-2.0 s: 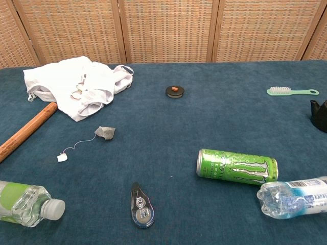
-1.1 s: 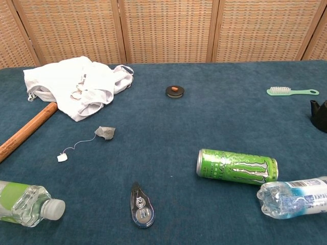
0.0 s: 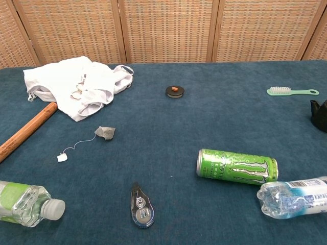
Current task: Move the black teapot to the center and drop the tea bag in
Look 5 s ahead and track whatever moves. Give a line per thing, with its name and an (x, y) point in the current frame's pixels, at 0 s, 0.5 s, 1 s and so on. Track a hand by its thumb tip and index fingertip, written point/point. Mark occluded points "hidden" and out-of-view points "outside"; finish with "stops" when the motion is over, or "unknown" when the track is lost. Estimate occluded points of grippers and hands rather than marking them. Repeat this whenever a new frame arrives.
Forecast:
black teapot: (323, 116) (323, 116) (323, 116) (323, 116) (323, 116) (323, 116) (323, 118) (321, 122) (321, 124) stops

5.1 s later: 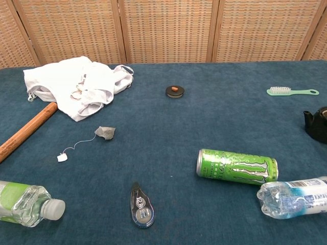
black teapot: (321, 125) (321, 125) (321, 125) (321, 125) (321, 125) (321, 126) (320, 127) (316, 129) (300, 130) (270, 122) (231, 106)
right robot hand: outside outside outside outside outside outside outside outside (311, 112)/(322, 101) (279, 101)/(291, 91) (238, 87)/(250, 76)

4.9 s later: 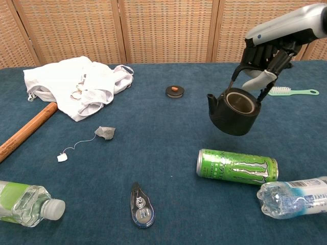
black teapot: (236, 107) (214, 104) (193, 109) (181, 118) (170, 126) (163, 130) stops
right robot hand: (243, 87)/(255, 77) (215, 84)/(227, 74) (191, 90)/(203, 81) (178, 101)/(187, 93) (165, 110)/(174, 102) (161, 117)/(168, 108) (163, 112)/(166, 108) (164, 101)/(159, 92) (176, 92)/(169, 81) (201, 80)/(188, 65) (238, 64)/(222, 43)

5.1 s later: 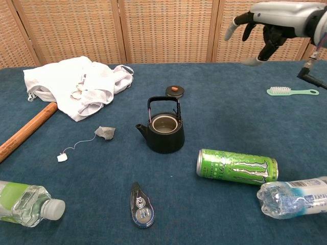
left robot hand: outside (0, 117)/(4, 83) (4, 137)/(39, 111) (29, 147)/(56, 136) (45, 152)/(62, 143) (53, 157)/(65, 146) (53, 163)/(63, 152) (54, 164)/(64, 154) (58, 161)/(65, 155) (60, 158)/(65, 156) (63, 156)/(66, 158)
right robot hand: (243, 62)/(226, 40) (289, 67)/(272, 38) (321, 75)/(303, 43) (326, 83)/(316, 51) (326, 89)/(318, 58) (326, 92)/(321, 61) (326, 95)/(323, 64) (326, 98)/(325, 67) (326, 100)/(326, 69) outside outside

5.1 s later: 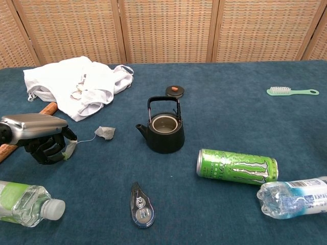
tea bag with string and tag: (105, 133) (105, 133) (105, 133) (105, 131) (95, 128) (117, 111) (139, 113) (151, 122) (142, 128) (148, 120) (162, 117)
left robot hand: (64, 156)/(66, 158) (65, 153)/(67, 155) (66, 130)/(68, 132) (68, 93)/(71, 95) (78, 56)/(82, 59) (99, 28)/(102, 33) (122, 32)/(125, 37) (142, 46)/(145, 51) (148, 56)/(150, 60) (157, 43)/(160, 48) (162, 40)/(165, 44)

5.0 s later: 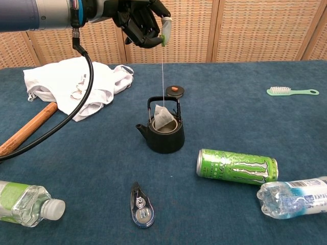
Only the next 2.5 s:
tea bag with string and tag: (162, 117) (163, 127) (160, 131) stops
left robot hand: (162, 40)/(165, 44) (156, 64)/(158, 68) (136, 90)/(139, 93) (115, 113)/(121, 113) (93, 135)/(119, 119) (48, 120)/(80, 76)

